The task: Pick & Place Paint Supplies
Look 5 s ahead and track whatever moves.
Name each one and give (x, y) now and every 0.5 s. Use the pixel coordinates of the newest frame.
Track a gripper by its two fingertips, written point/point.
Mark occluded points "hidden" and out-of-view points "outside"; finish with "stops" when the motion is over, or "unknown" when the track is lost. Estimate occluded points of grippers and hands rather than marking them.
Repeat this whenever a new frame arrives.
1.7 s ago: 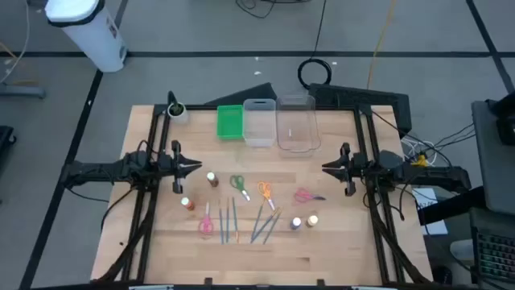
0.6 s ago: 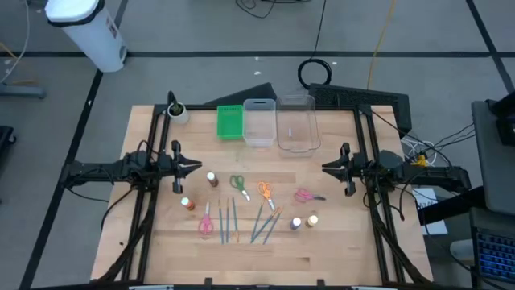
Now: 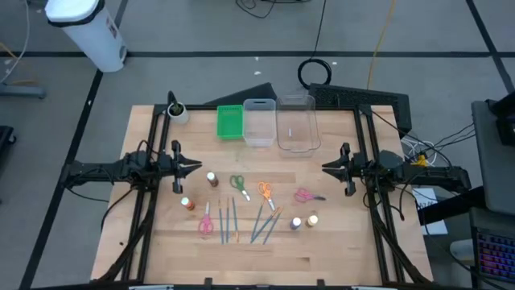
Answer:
robot's left gripper: (202, 163)/(202, 166) (202, 163)/(202, 166) (202, 163)/(202, 166) (202, 163)/(202, 166) (202, 163)/(202, 166) (202, 163)/(202, 166) (200, 160)/(200, 162) (200, 160)/(200, 162) (202, 155)/(202, 160) (207, 154)/(209, 165) (214, 166)/(216, 179)

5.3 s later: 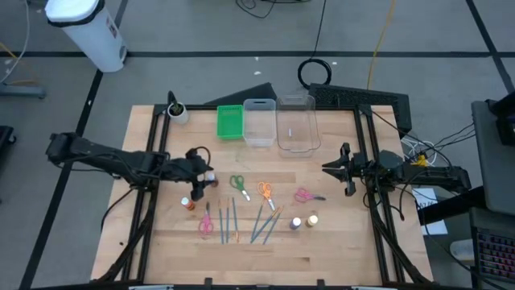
brown paint bottle: (212, 180) (212, 180) (214, 176) (222, 153) (224, 115) (233, 111) (237, 112) stops
robot's left gripper: (215, 170)/(217, 182) (212, 170)/(215, 181) (214, 172)/(216, 177) (221, 147)/(225, 153) (223, 108)/(228, 111) (231, 105)/(235, 108) (236, 107)/(240, 110) (235, 107)/(242, 111) (231, 98)/(241, 107) (210, 159)/(215, 171) (185, 178)/(195, 188)

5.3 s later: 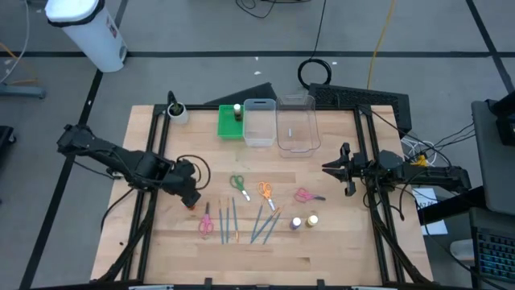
orange paint bottle: (188, 204) hidden hidden hidden hidden hidden hidden hidden hidden hidden (224, 109)
robot's left gripper: (183, 186)/(193, 196) (177, 193)/(189, 202) (179, 194)/(188, 202) (180, 197)/(185, 201) (177, 197)/(187, 205) (177, 195)/(187, 203) (176, 195)/(186, 204) (184, 198)/(188, 203) (208, 167)/(212, 172) (219, 110)/(223, 114) (221, 104)/(225, 108)

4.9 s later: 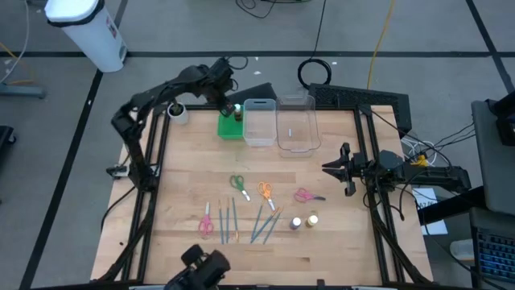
robot's left gripper: (221, 102)/(225, 106) (222, 110)/(225, 113) (223, 108)/(230, 118) (222, 99)/(232, 109) (242, 134)/(247, 147) (237, 153)/(240, 167) (234, 151)/(238, 163) stops
robot's right gripper: (321, 172)/(321, 169) (321, 172)/(321, 169) (321, 172)/(321, 169) (321, 172)/(321, 169) (321, 172)/(321, 169) (321, 171)/(321, 168) (327, 160)/(326, 158) (325, 167)/(324, 164) (323, 192)/(319, 180) (325, 215)/(320, 203) (323, 216)/(320, 204)

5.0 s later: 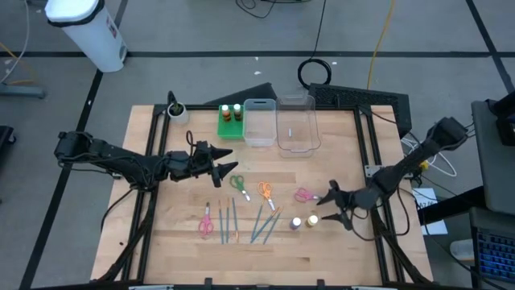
yellow paint bottle: (311, 222) (311, 222) (311, 221) (310, 221) (309, 221) (301, 202) (293, 184) (288, 172) (288, 172) (286, 169) (271, 156)
robot's left gripper: (233, 151)/(238, 163) (233, 151)/(238, 163) (234, 152)/(239, 165) (234, 153)/(239, 165) (234, 153)/(239, 165) (236, 150)/(240, 161) (262, 142)/(269, 156) (291, 159)/(296, 174) (290, 163)/(295, 177) (290, 163)/(292, 168) (264, 138)/(267, 144)
robot's right gripper: (323, 216)/(320, 204) (319, 223)/(316, 210) (313, 227)/(309, 215) (309, 232)/(305, 219) (307, 228)/(305, 223) (303, 201)/(303, 197) (291, 182)/(292, 177) (286, 182)/(286, 178) (286, 182)/(286, 178) (285, 183)/(286, 176) (286, 189)/(287, 177)

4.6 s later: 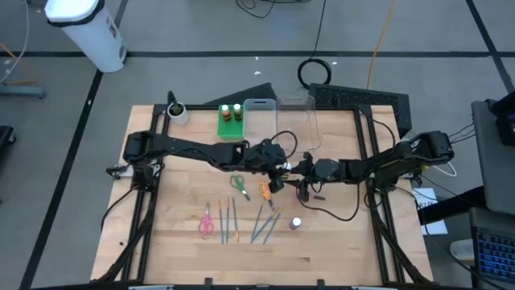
yellow paint bottle: (286, 168) (267, 153) (249, 137) (231, 121) (233, 124) (235, 126) stops
robot's left gripper: (287, 160)/(289, 166) (256, 133)/(260, 139) (231, 117)/(235, 121) (230, 115)/(235, 118) (235, 121)/(239, 124) (236, 123)/(241, 126) (233, 121)/(243, 128) (234, 115)/(243, 123) (237, 120)/(246, 128) (242, 125)/(250, 133) (245, 132)/(252, 141)
robot's right gripper: (285, 183)/(286, 175) (286, 189)/(287, 177) (286, 189)/(287, 177) (286, 188)/(287, 177) (285, 188)/(286, 177) (285, 188)/(286, 177) (285, 188)/(286, 177) (289, 193)/(289, 181) (304, 216)/(301, 204) (300, 234)/(295, 217) (295, 231)/(292, 219)

